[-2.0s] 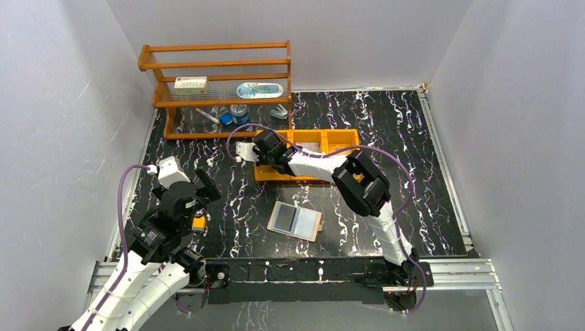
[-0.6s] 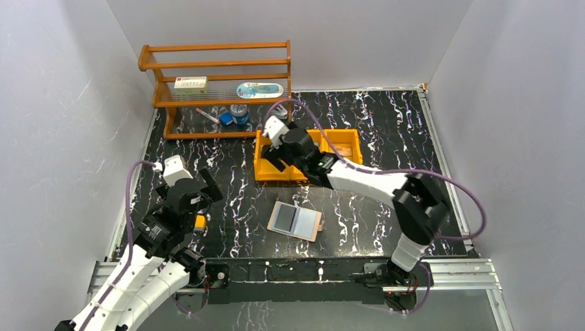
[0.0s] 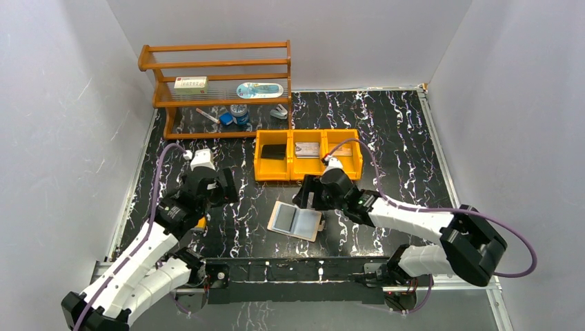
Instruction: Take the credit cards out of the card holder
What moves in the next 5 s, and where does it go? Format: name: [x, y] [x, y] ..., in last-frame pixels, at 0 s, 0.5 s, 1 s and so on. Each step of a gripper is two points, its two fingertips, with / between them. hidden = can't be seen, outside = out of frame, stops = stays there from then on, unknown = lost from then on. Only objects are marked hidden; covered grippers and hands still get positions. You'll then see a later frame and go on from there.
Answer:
robot's left gripper: [211, 192]/[236, 188] [259, 203]/[270, 203] [272, 217]/[281, 217] [274, 218]/[280, 218] [274, 218]/[279, 218] [276, 221]/[280, 221] stops
robot's right gripper: [294, 200]/[312, 201] [292, 211]/[301, 215] [289, 218]/[294, 221] [290, 218]/[293, 220] [286, 215]/[290, 217] [286, 215]/[290, 217] [290, 217]/[294, 219] [289, 218]/[291, 219] [288, 218]/[293, 219] [290, 220]/[293, 221] [294, 221]/[294, 221]

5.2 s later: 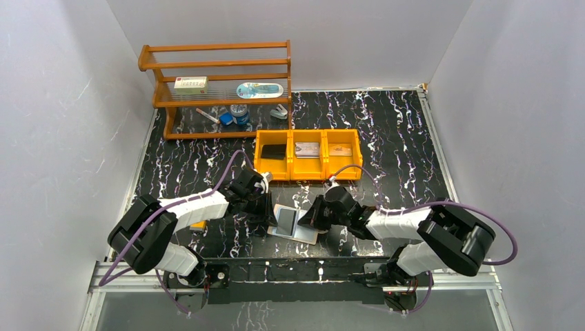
black credit card: [286, 220] [286, 220] [287, 220] [290, 221] [295, 222] [298, 222] stops
robot's left gripper: [275, 224]/[277, 224] [276, 224]/[277, 224] [275, 224]/[276, 224] [276, 224]/[277, 224] [269, 221]/[278, 221] [278, 219]/[289, 219] [280, 221]/[291, 221] [282, 221]/[288, 222] [284, 215]/[293, 216] [288, 222]/[294, 223] [287, 224]/[291, 224]
robot's right gripper: [298, 222]/[299, 222] [292, 224]/[294, 225] [293, 224]/[293, 224] [302, 223]/[302, 223] [303, 225]/[303, 225] [302, 224]/[304, 225] [300, 218]/[309, 224] [303, 218]/[309, 223] [309, 221]/[310, 221] [308, 220]/[311, 223] [304, 222]/[305, 222]

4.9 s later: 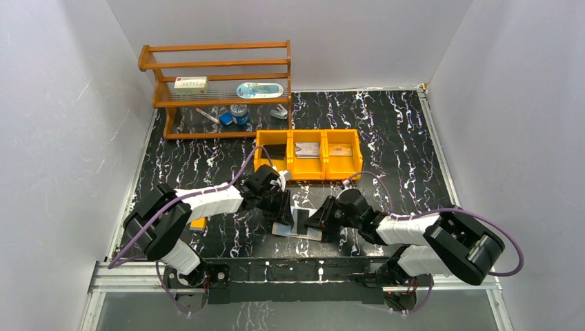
black credit card: [303, 221] [301, 220] [301, 222] [301, 222] [302, 222] [303, 221] [304, 220] [310, 216] [307, 204] [299, 186] [282, 156]
robot's left gripper: [288, 223]/[293, 224] [287, 224]/[290, 224] [285, 221]/[293, 221] [289, 225]/[297, 226] [292, 227]/[296, 227] [292, 227]/[296, 227] [289, 226]/[294, 227] [271, 215]/[289, 217] [215, 187]/[241, 179] [202, 187]/[229, 180] [198, 183]/[225, 175]
robot's right gripper: [305, 221]/[308, 223] [304, 221]/[304, 221] [305, 224]/[305, 224] [304, 225]/[304, 225] [302, 223]/[305, 225] [303, 222]/[304, 224] [307, 220]/[307, 220] [313, 216]/[313, 216] [308, 202]/[308, 202] [297, 176]/[297, 176] [281, 145]/[281, 145]

